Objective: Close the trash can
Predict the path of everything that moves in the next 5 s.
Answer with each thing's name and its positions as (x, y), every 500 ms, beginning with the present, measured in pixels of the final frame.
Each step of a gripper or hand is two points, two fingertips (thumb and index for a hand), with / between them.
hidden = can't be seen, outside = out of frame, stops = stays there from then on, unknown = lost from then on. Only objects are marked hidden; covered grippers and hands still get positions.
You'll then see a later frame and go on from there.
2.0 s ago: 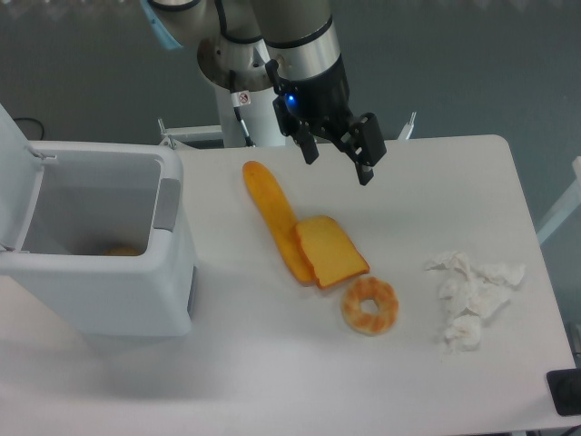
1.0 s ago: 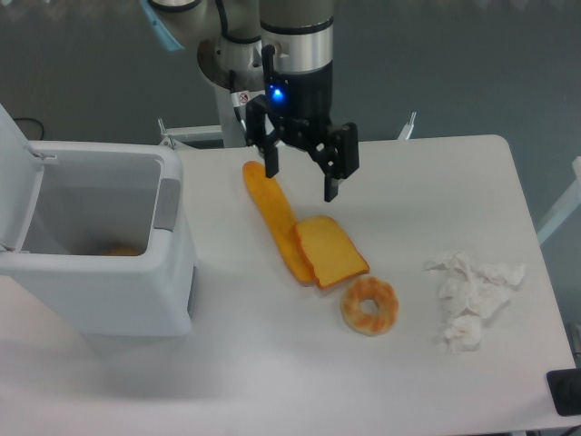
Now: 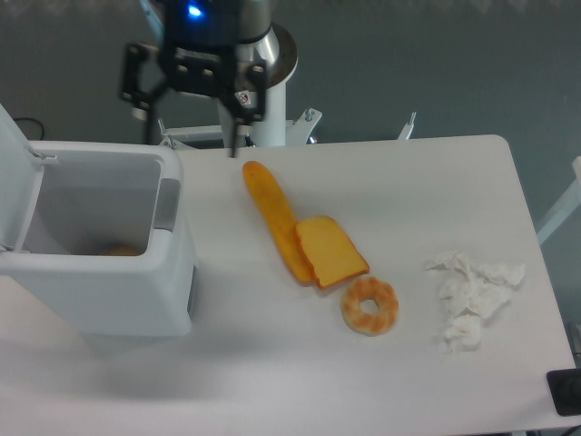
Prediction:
white trash can lid: (9, 173) (9, 173) (9, 173) (9, 173) (9, 173) (9, 173) (9, 173) (10, 171) (12, 167) (23, 168) (62, 188)
gripper: (232, 151)/(154, 140) (124, 113)/(41, 83) (32, 84)/outside outside outside outside outside outside outside outside (65, 187)/outside

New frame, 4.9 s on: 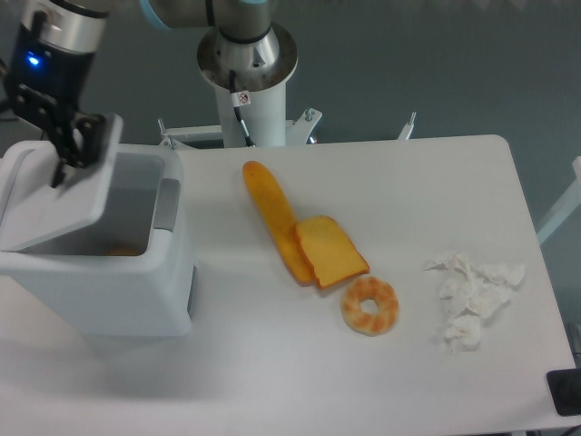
white trash can lid: (61, 187) (74, 197) (77, 200) stops
gripper: (54, 182)/outside (95, 208)/(29, 176) (108, 212)/(43, 182) (119, 214)/(55, 184) (119, 207)/(55, 177) (121, 201)/(57, 172) (128, 201)/(63, 172) (129, 203)/(65, 174) (129, 203)/(65, 174) (129, 204)/(66, 175) (130, 198)/(65, 169)

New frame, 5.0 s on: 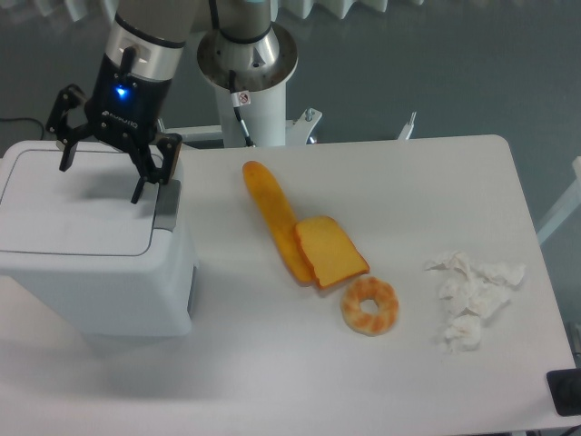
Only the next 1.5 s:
white trash can lid: (79, 202) (79, 202) (79, 202) (45, 182)
human hand: outside (80, 434)/(108, 392) (94, 348)/(135, 291) (101, 278)/(149, 218)
gripper: (130, 198)/(65, 169) (183, 196)/(116, 168) (273, 191)/(207, 171) (362, 165)/(304, 154)

